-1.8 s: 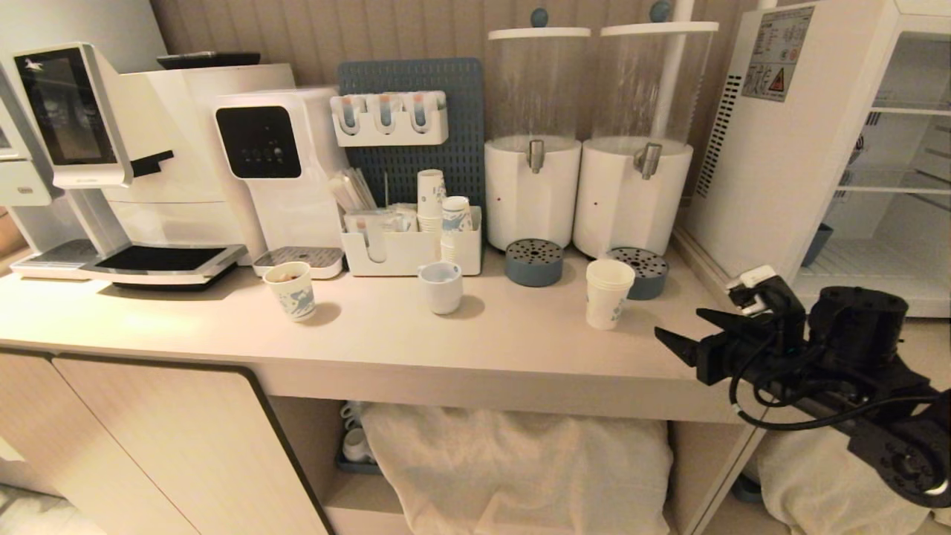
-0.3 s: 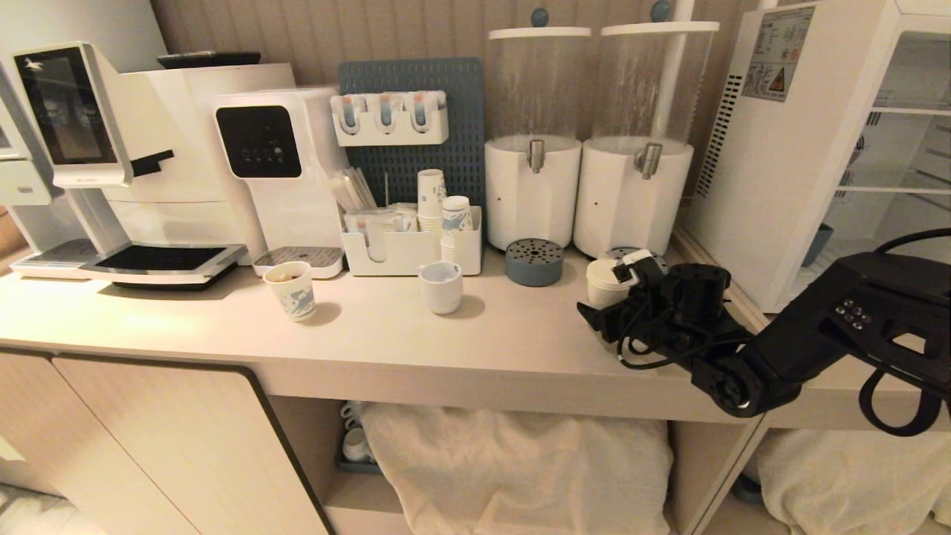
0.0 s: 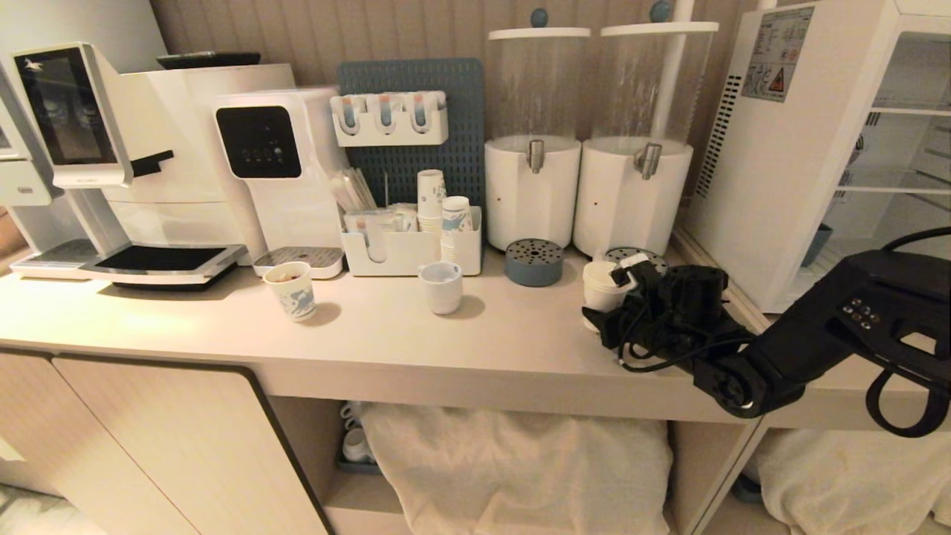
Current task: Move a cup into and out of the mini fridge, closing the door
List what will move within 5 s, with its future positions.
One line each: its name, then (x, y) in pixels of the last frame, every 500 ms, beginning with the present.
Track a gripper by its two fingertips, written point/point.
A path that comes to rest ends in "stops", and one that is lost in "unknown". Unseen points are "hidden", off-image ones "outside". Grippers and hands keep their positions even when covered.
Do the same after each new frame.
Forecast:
tall white paper cup: (602, 296) (641, 285) (851, 223) hidden hidden hidden hidden hidden hidden hidden hidden
robot's right gripper: (590, 316)/(617, 305) (622, 307)/(651, 296) (790, 255)/(836, 243) outside outside outside outside outside outside (779, 376)/outside outside

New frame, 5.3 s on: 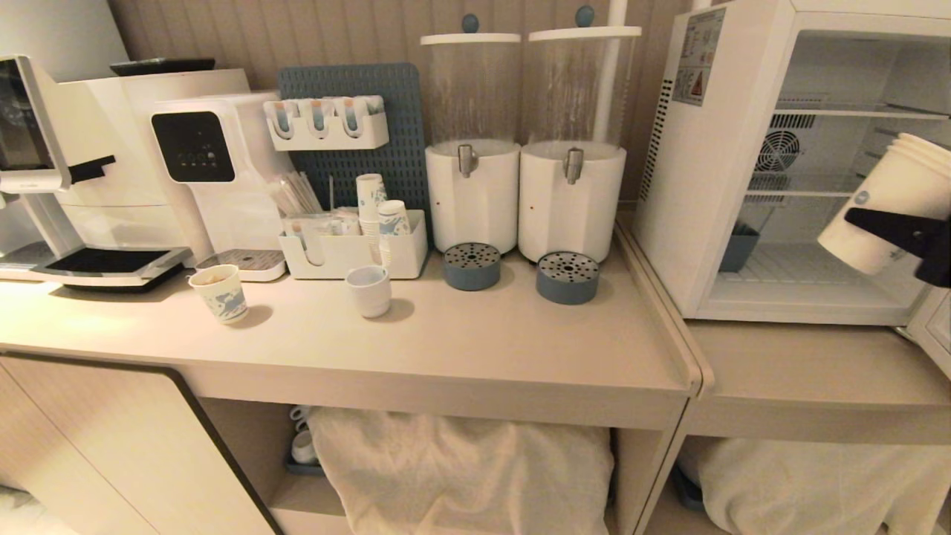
tall white paper cup: (892, 205) (834, 215) (851, 240) (849, 247) (837, 249) (826, 250) stops
robot's right gripper: (845, 230)/(887, 236) (791, 228)/(836, 234) (820, 259)/(865, 266) (810, 265)/(851, 270) (798, 271)/(835, 275) (797, 265)/(833, 269) (790, 273)/(824, 276) (781, 288)/(825, 292) (779, 284)/(838, 289) (801, 273)/(876, 278) (850, 306)/(901, 306)

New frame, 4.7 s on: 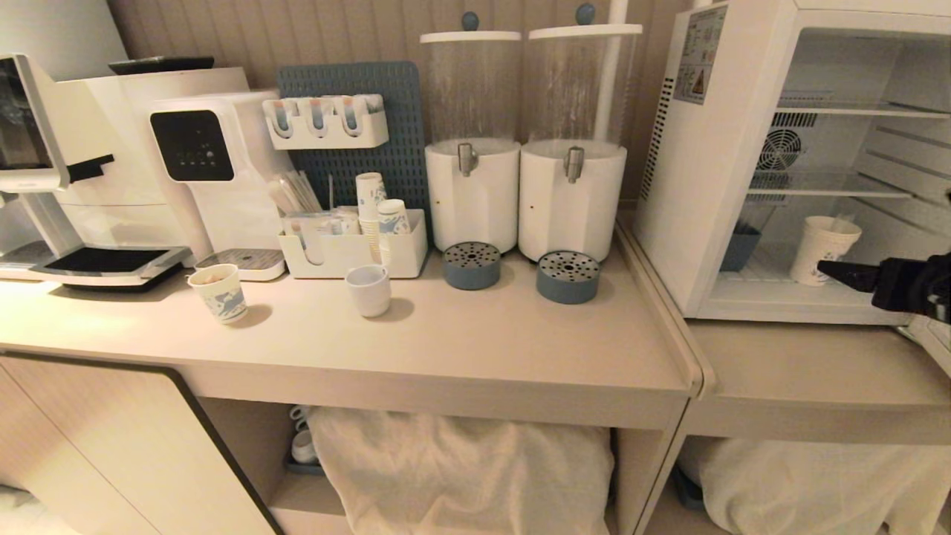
tall white paper cup: (822, 251) (822, 251) (822, 251) (822, 251) (822, 251) (818, 249) (813, 247) (790, 234) (762, 219) (750, 217) (709, 217)
mini fridge glass door: (941, 309) (941, 309) (941, 309) (941, 309) (941, 309) (940, 305) (939, 300) (938, 267) (932, 230) (924, 223) (896, 218)
robot's right gripper: (816, 275)/(893, 281) (889, 337)/(914, 332) outside outside outside outside outside stops

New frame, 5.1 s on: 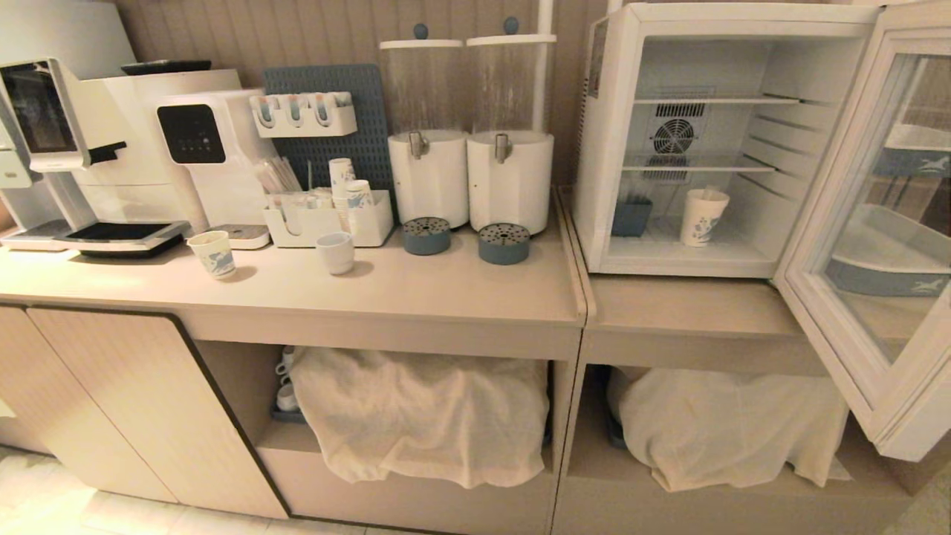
tall white paper cup: (703, 217) (656, 217) (625, 218) (606, 218) stops
mini fridge glass door: (892, 217) (847, 217) (815, 217) (794, 217) (794, 217) (794, 217) (794, 217) (794, 217) (794, 217) (735, 204) (673, 186)
robot's right gripper: outside outside outside outside outside outside outside outside (918, 319)/(919, 319) (747, 295)/(748, 295) (698, 218)/(700, 218)

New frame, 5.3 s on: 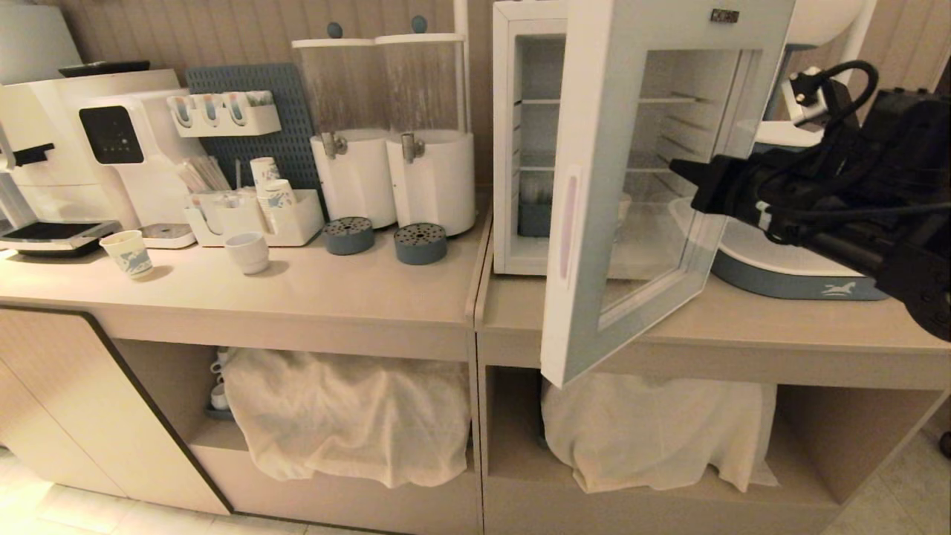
mini fridge glass door: (655, 177) (628, 153) stops
robot's right gripper: (668, 178)/(670, 178) (605, 165)/(607, 165) (591, 179)/(592, 179) (671, 161)/(672, 162) outside outside outside outside stops

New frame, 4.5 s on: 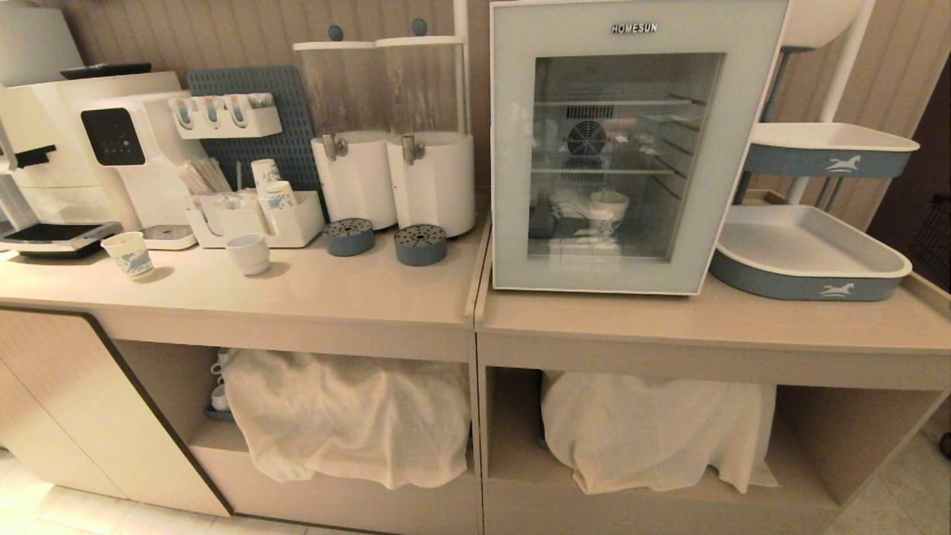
tall white paper cup: (606, 218) (606, 218) (606, 218) (606, 218) (617, 231) (631, 245) (621, 251) (593, 253) (560, 257) stops
mini fridge glass door: (624, 153) (624, 153) (624, 153) (624, 153) (640, 160) (660, 171) (647, 175) (607, 178) (559, 181) stops

